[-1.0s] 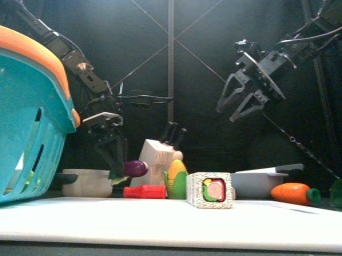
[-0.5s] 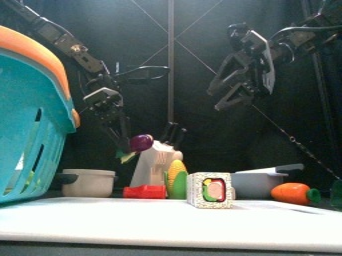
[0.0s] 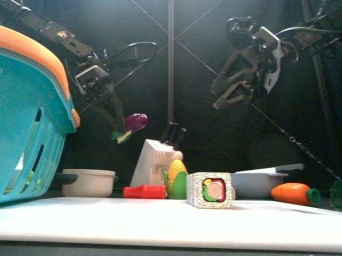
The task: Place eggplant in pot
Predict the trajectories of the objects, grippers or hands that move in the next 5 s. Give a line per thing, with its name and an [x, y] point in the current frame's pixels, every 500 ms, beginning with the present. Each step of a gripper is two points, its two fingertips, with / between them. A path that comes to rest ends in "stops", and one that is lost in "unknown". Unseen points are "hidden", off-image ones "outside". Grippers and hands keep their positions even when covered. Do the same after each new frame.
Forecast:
purple toy eggplant: [131, 126] [108, 129] [100, 149] hidden hidden hidden hidden hidden hidden hidden hidden
left gripper: [119, 133]/[125, 129] [97, 135]/[103, 132] [90, 153]/[95, 150] [83, 170]/[90, 168] [84, 171]/[91, 168] [88, 149]/[95, 143] [90, 129]/[97, 122] [102, 115]/[107, 106] [93, 107]/[99, 99] [89, 108]/[95, 101] [87, 110]/[94, 103]
right gripper: [212, 91]/[214, 107] [208, 107]/[212, 119] [202, 112]/[207, 123] [202, 113]/[207, 123] [202, 115]/[206, 125] [197, 110]/[202, 121] [193, 106]/[198, 117] [161, 88]/[174, 107] [115, 82]/[134, 108] [69, 81]/[94, 115] [57, 92]/[86, 127]

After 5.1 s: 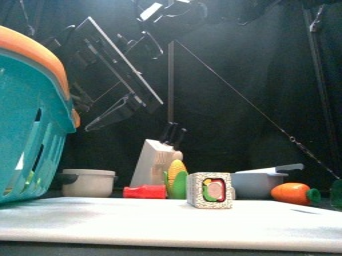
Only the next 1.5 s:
teal basket with orange handle: [31, 113] [42, 109] [56, 106] [56, 110]
right gripper: [57, 95]/[85, 130] [54, 104]/[82, 139] [58, 105]/[86, 139] [60, 102]/[89, 136]

